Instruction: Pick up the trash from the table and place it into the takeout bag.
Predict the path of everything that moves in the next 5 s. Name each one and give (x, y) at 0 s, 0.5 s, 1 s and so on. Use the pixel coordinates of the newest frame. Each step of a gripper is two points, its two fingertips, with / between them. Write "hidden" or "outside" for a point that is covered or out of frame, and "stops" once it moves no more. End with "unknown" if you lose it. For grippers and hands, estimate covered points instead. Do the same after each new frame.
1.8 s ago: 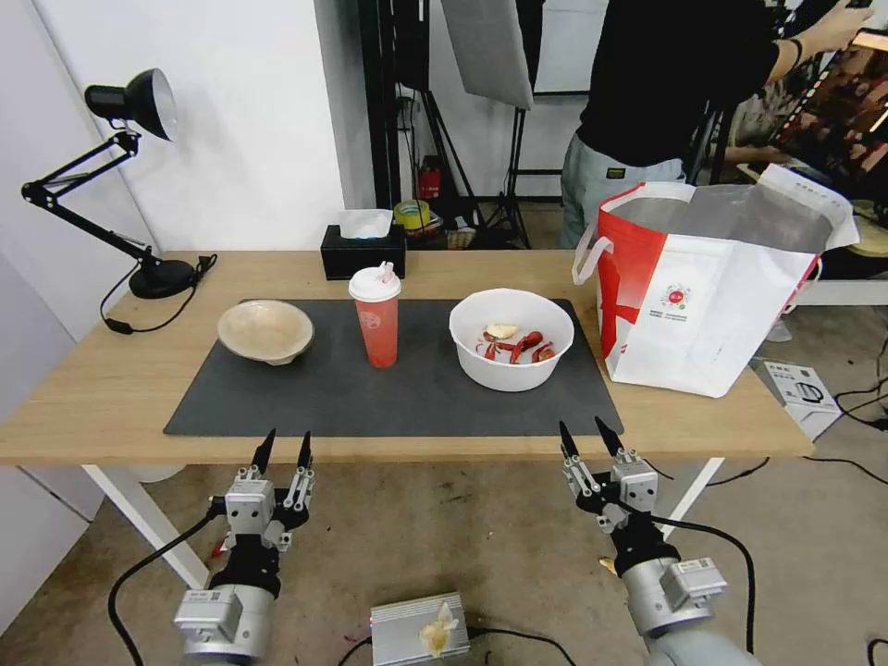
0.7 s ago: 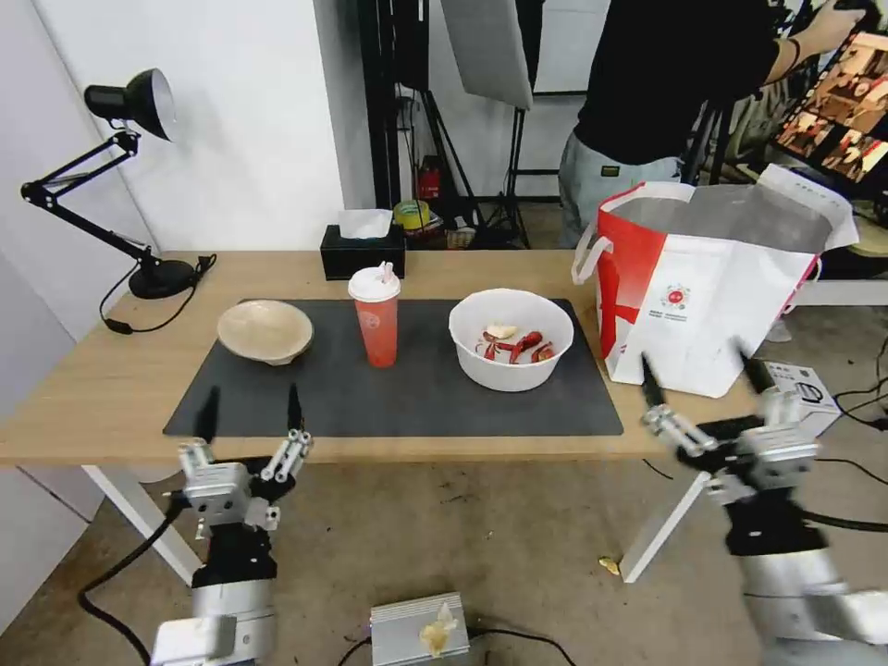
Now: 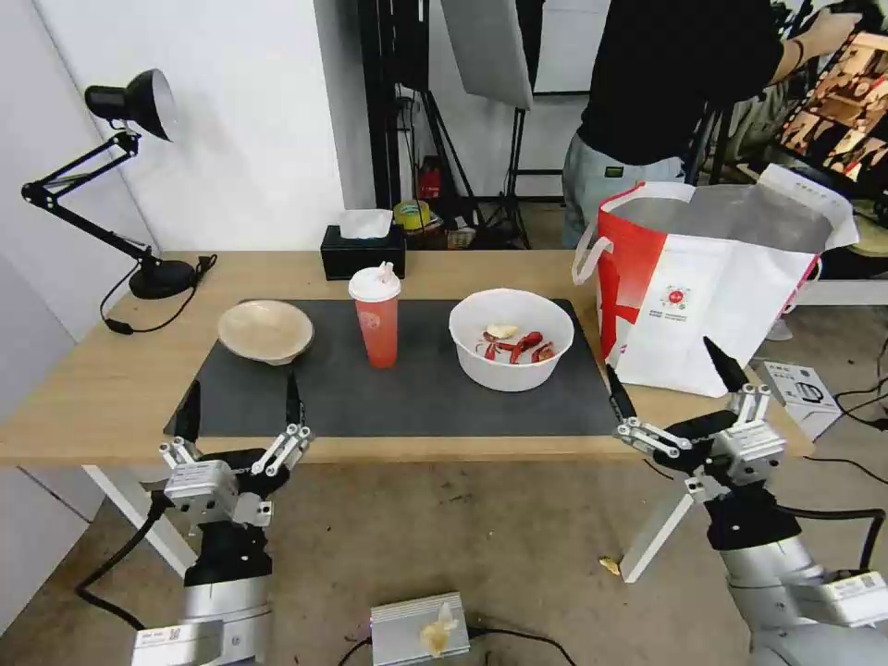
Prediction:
robot's left gripper: (197, 391)/(294, 380) (214, 415)/(304, 406) (201, 420)/(292, 407) (195, 422)/(286, 408) (201, 423)/(290, 408) (204, 424)/(293, 410) stops
robot's right gripper: (703, 339)/(610, 366) (653, 323)/(571, 365) (588, 294)/(529, 349) (534, 310)/(499, 367) (516, 315)/(498, 374) (517, 315)/(513, 372) (515, 322)/(518, 377) (512, 338)/(519, 392) (509, 353)/(519, 406) (506, 367)/(510, 394) (509, 380)/(509, 380)

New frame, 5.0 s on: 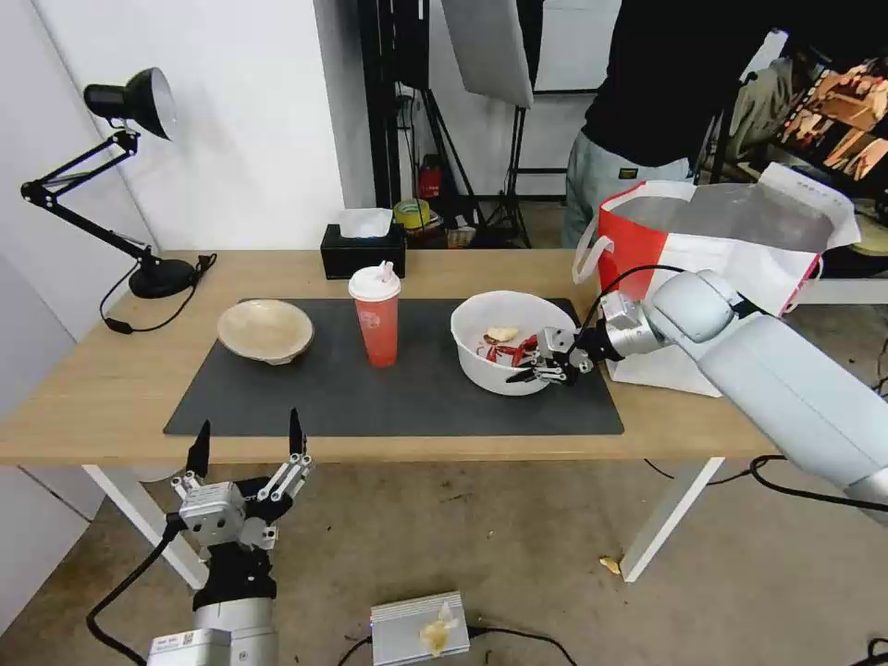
white plastic bowl with food scraps: (513, 343) (512, 322) (510, 302) (508, 276) (505, 223) (528, 152) (596, 130) (665, 111) (694, 141) (681, 181) (670, 201)
robot's right gripper: (509, 380)/(509, 380) (507, 377)/(507, 377) (507, 365)/(507, 366) (503, 312)/(503, 312) (500, 256)/(500, 256) (522, 174)/(522, 174) (587, 149)/(587, 150) (656, 120)/(656, 120) (687, 150)/(687, 151) (669, 193)/(669, 193) (658, 215)/(658, 215)

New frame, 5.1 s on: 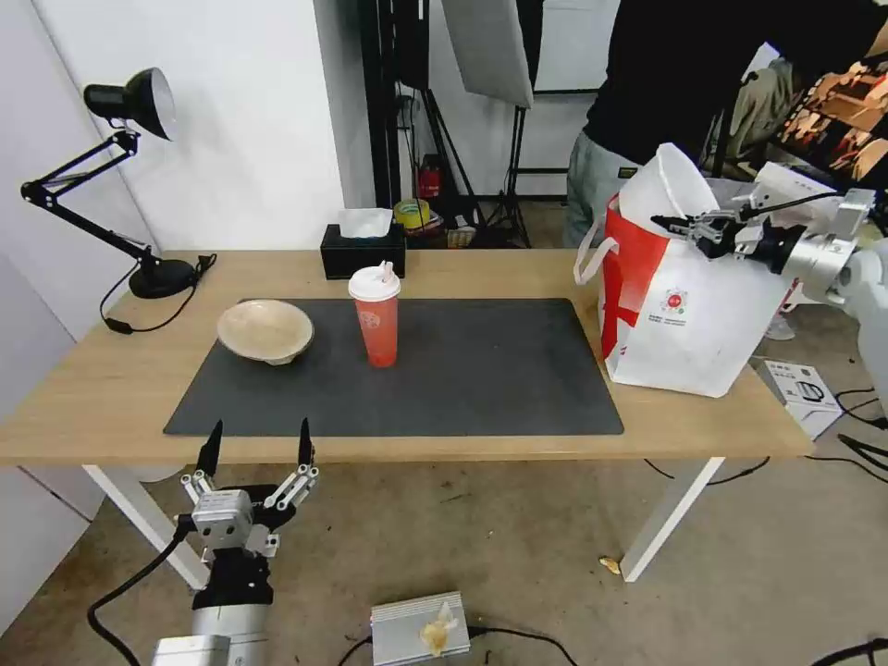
robot's right gripper: (656, 218)/(656, 218) (656, 205)/(647, 214) (670, 203)/(644, 228) (680, 201)/(647, 231) (670, 121)/(623, 143) (610, 201)/(558, 225) (585, 288)/(523, 319) (581, 365)/(514, 391) (612, 427)/(539, 443) (629, 434)/(554, 446) (630, 432)/(555, 444)

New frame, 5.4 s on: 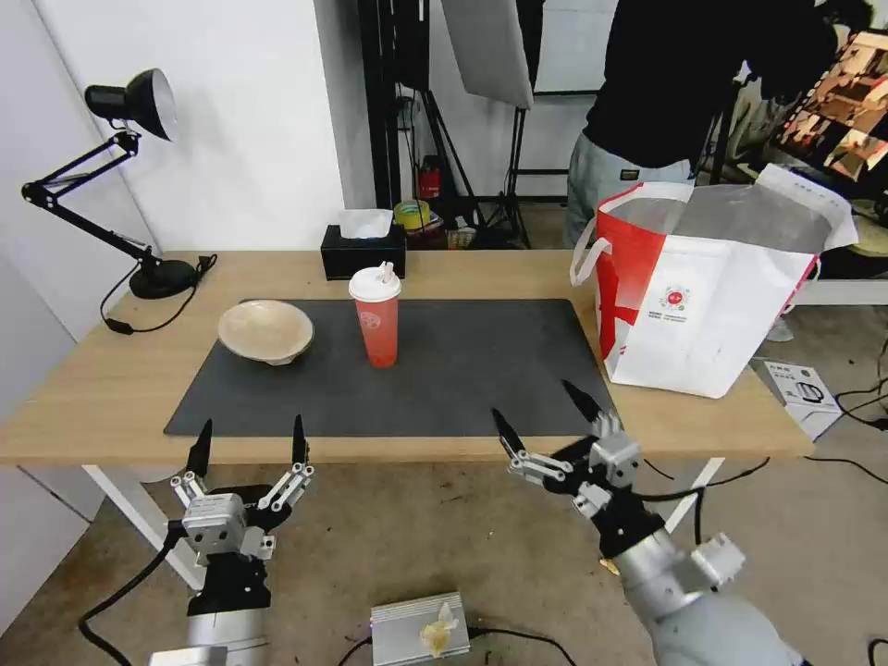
robot's left gripper: (208, 428)/(300, 421) (205, 431)/(298, 423) (203, 434)/(296, 425) (203, 440)/(296, 430) (203, 444)/(297, 434) (207, 448)/(299, 438) (212, 449)/(302, 440) (217, 450)/(306, 442) (224, 453)/(311, 444) stops
robot's right gripper: (567, 385)/(499, 412) (519, 370)/(462, 410) (506, 345)/(450, 382) (509, 349)/(452, 377) (489, 346)/(434, 371) (468, 323)/(414, 345) (443, 309)/(390, 329) (430, 309)/(379, 328) (419, 301)/(368, 320) (404, 303)/(353, 321) (406, 302)/(357, 319)

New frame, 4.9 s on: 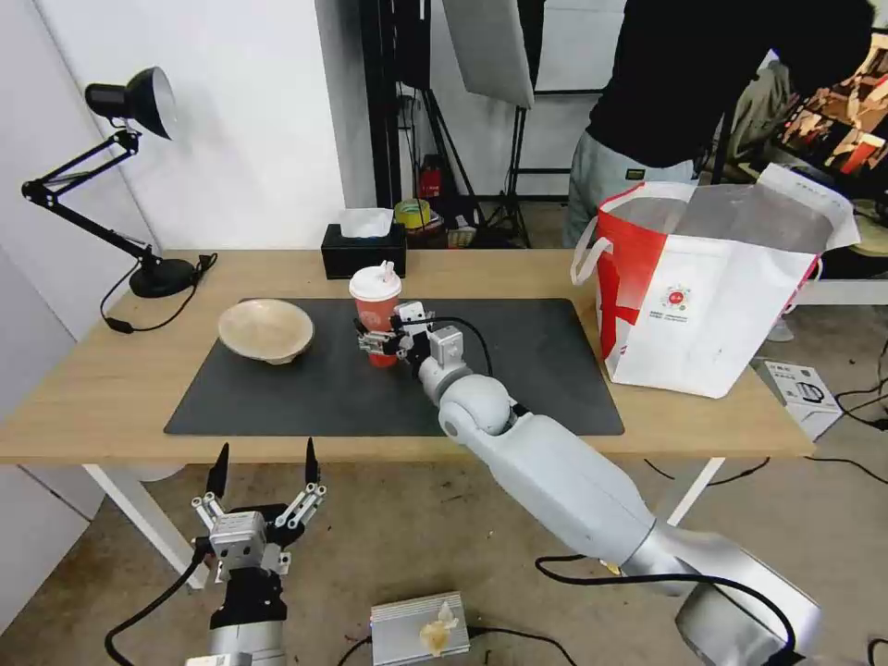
red cup with white lid: (377, 315) (377, 315) (376, 315) (380, 310) (402, 281) (456, 226) (533, 162) (605, 107) (649, 94) (668, 111) (676, 133)
robot's right gripper: (405, 304)/(355, 320) (395, 300)/(346, 316) (388, 300)/(341, 314) (383, 303)/(362, 309) (394, 275)/(391, 276) (435, 217)/(432, 218) (530, 152)/(527, 154) (600, 99)/(598, 101) (643, 84)/(640, 86) (670, 117)/(668, 119) (678, 132)/(676, 135)

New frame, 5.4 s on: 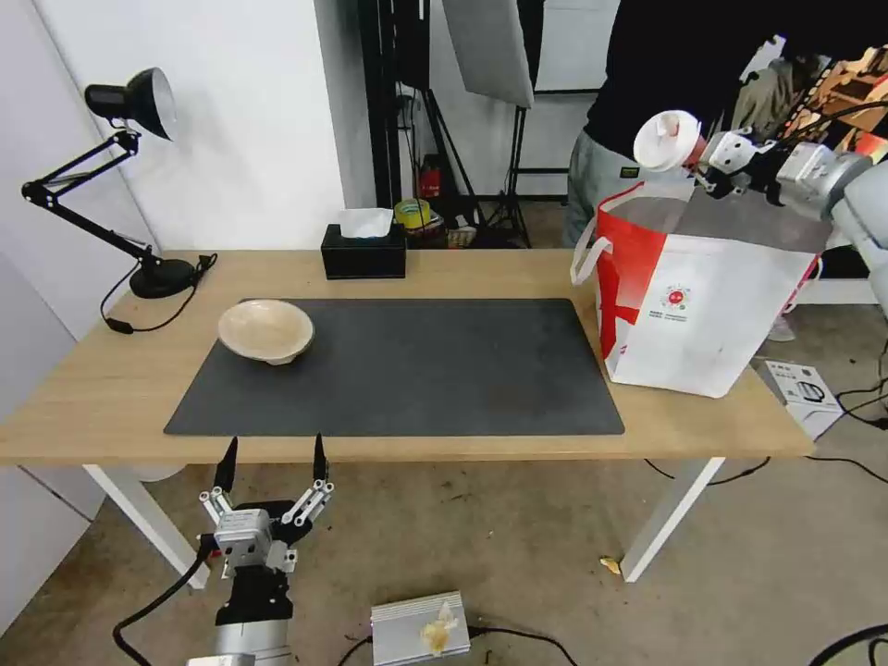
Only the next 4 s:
red cup with white lid: (681, 150) (683, 180) (685, 209) (681, 216) (679, 221) (679, 216) hidden hidden hidden
robot's right gripper: (675, 147)/(673, 150) (676, 181)/(674, 184) (682, 209)/(680, 211) (685, 202)/(674, 221) (694, 185)/(667, 236) (695, 180)/(666, 238) (689, 177)/(664, 236) (687, 179)/(663, 238) (707, 149)/(673, 211)

